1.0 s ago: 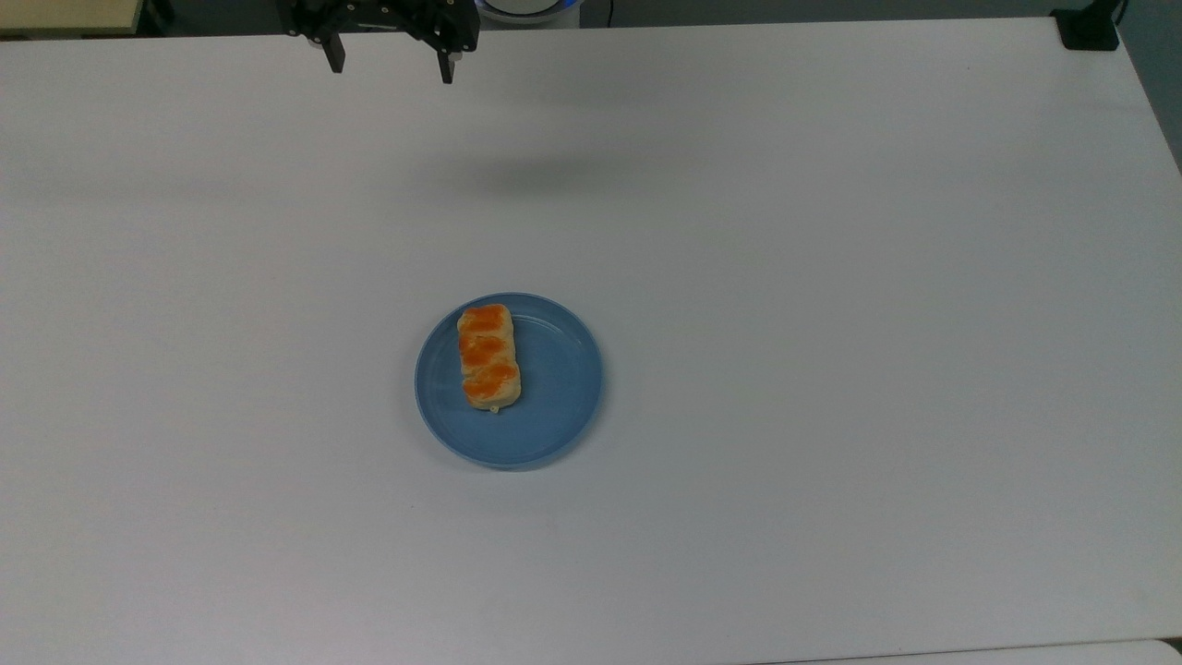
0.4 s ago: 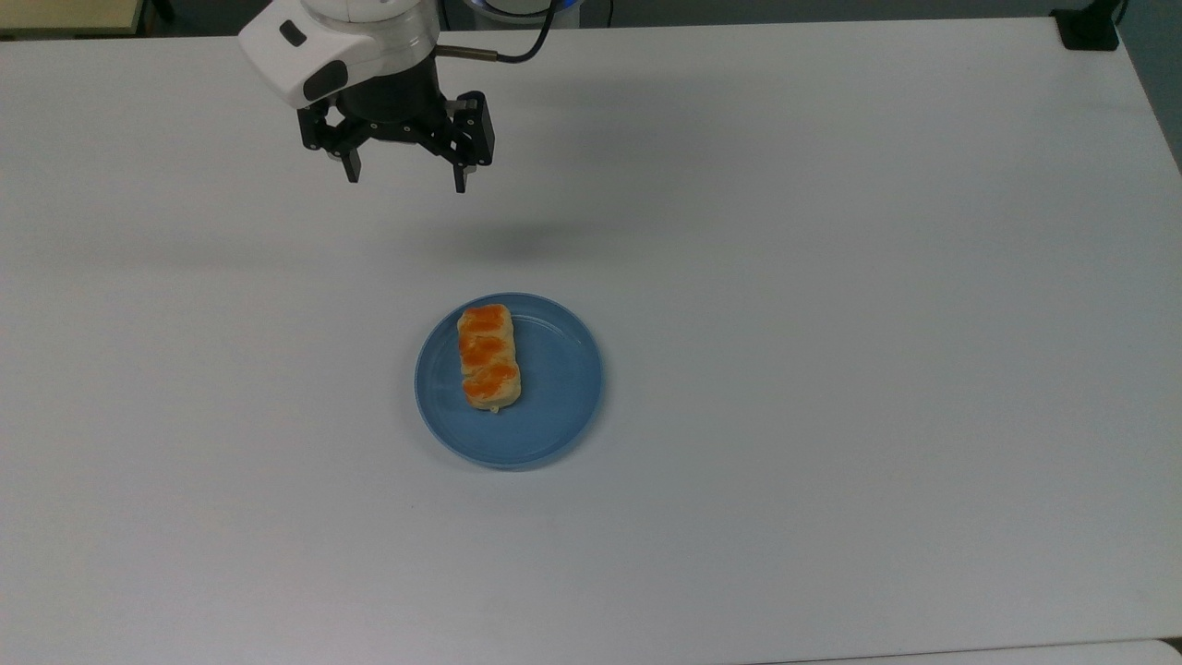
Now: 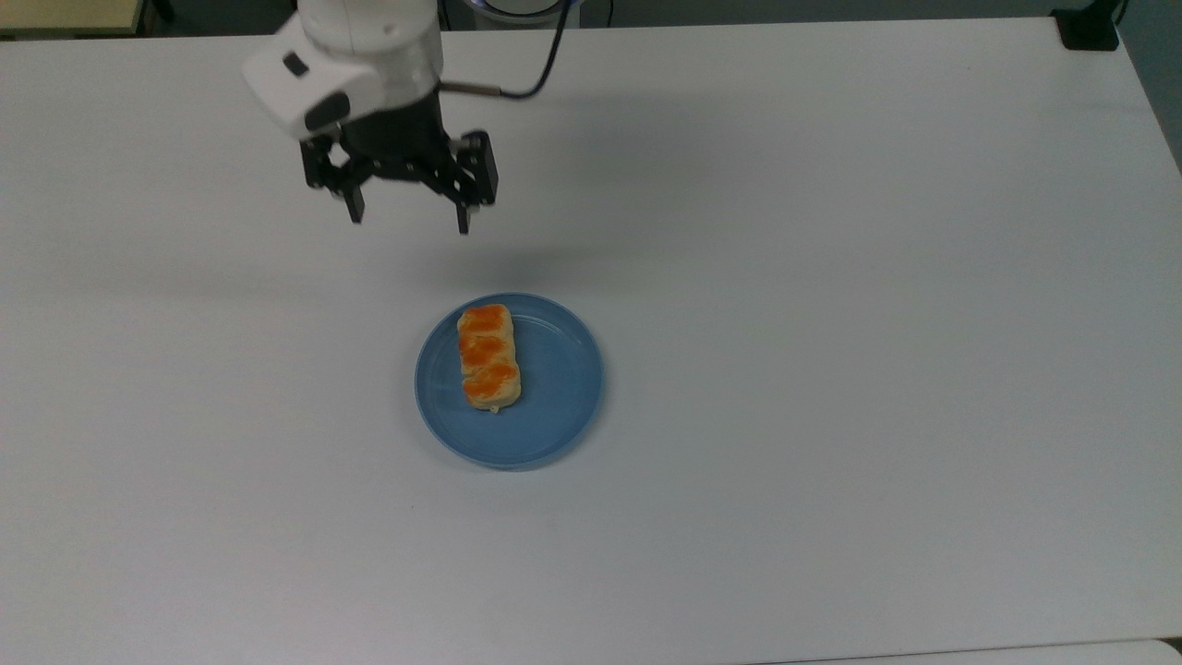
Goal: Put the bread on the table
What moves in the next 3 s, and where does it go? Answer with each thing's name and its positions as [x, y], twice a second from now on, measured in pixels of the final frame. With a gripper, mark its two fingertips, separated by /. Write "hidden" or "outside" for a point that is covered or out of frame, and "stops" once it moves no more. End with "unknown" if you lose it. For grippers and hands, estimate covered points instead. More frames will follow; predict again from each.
toasted bread piece: [489, 357] [489, 357] [498, 368] [533, 276] [687, 213] stops
gripper: [364, 219]/[460, 228] [446, 351]/[531, 362] [481, 395]/[520, 399] [522, 297]/[539, 297] [680, 234]/[696, 234] [671, 226]/[731, 228] [634, 216]/[717, 219]

